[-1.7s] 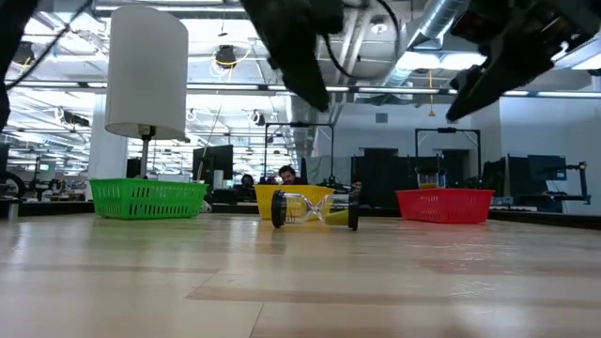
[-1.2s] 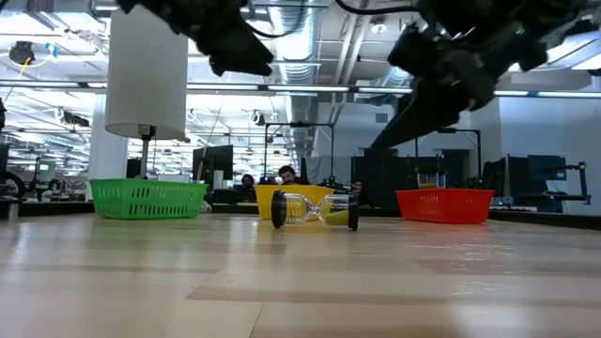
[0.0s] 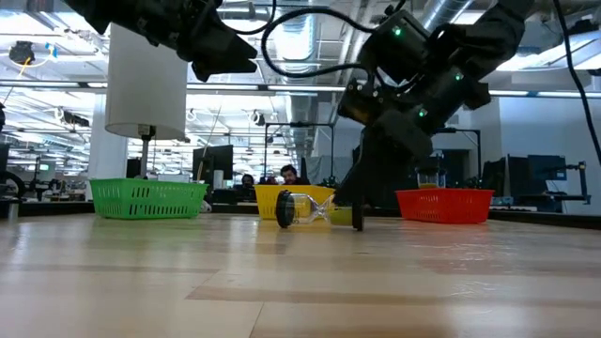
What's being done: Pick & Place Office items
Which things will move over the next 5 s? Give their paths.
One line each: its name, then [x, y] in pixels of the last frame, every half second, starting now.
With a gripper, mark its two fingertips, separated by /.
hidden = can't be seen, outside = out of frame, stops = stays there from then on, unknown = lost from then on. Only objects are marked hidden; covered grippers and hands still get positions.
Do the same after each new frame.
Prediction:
hourglass with yellow sand: [319, 210] [320, 210] [321, 209] [347, 198] [425, 167] [465, 156] [473, 160] [470, 169] [466, 190] [458, 192] [458, 192]
robot's right gripper: [336, 205]/[334, 205] [353, 228]/[351, 225] [345, 222]/[343, 220] [364, 225]/[359, 221] [445, 166]/[431, 163] [507, 139]/[486, 134] [493, 147]/[470, 146] [487, 153]/[464, 153] [485, 166]/[456, 165] [488, 159]/[458, 158] [501, 148]/[479, 143]

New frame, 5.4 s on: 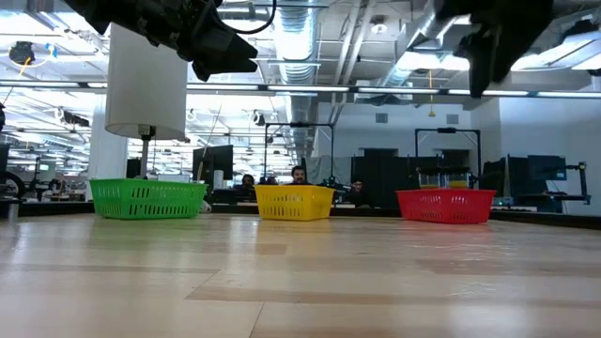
black wristwatch: hidden hidden hidden hidden hidden hidden [561, 204] [489, 151] [445, 123] [398, 130] [359, 144]
robot's right gripper: [494, 89]/[476, 101] [555, 80]/[514, 112] outside outside outside outside [543, 208]/[540, 208] [446, 133]/[445, 133] [442, 113]/[442, 112] [419, 140]/[419, 140] [348, 143]/[349, 143]

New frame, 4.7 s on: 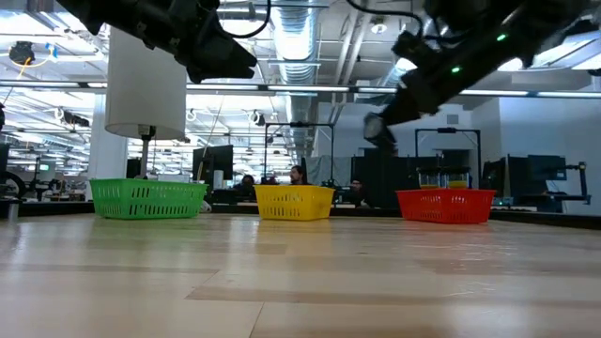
black wristwatch: [379, 133] [345, 151] [311, 169] [300, 178] hidden hidden hidden hidden hidden hidden hidden
robot's left gripper: [254, 73]/[256, 63] [253, 76]/[256, 63] [242, 100]/[246, 88] [233, 117]/[237, 106] [233, 117]/[238, 107] [220, 131]/[225, 127] [172, 143]/[178, 141] [129, 167]/[134, 167] [143, 193]/[143, 193] [170, 168]/[170, 168] [226, 102]/[226, 102]
robot's right gripper: [374, 128]/[374, 127] [335, 148]/[335, 148] [296, 152]/[296, 152] [295, 169]/[298, 168] [296, 173]/[302, 171] [299, 173]/[304, 172] [324, 126]/[328, 126] [344, 106]/[348, 109] [341, 100]/[344, 104] stops

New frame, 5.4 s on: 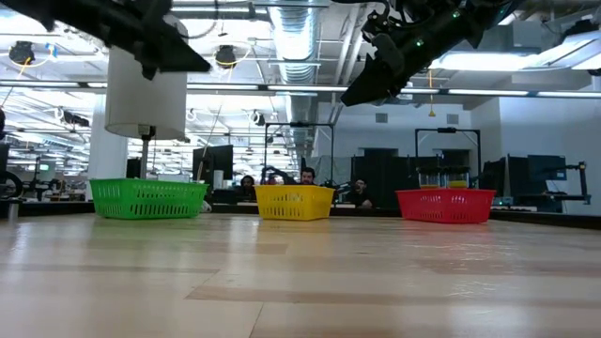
robot's left gripper: [212, 71]/[212, 71] [171, 60]/[171, 60] [170, 58]/[170, 58] [176, 80]/[176, 80] [179, 96]/[179, 96] [179, 96]/[179, 96] [180, 94]/[180, 94] [180, 93]/[180, 93] stops
robot's right gripper: [341, 100]/[344, 104] [341, 100]/[344, 104] [341, 100]/[344, 104] [341, 100]/[344, 104] [337, 94]/[340, 98] [362, 15]/[362, 25] [425, 2]/[419, 14] [454, 27]/[445, 38] [480, 38]/[468, 50] [484, 47]/[471, 58] [483, 49]/[470, 59]

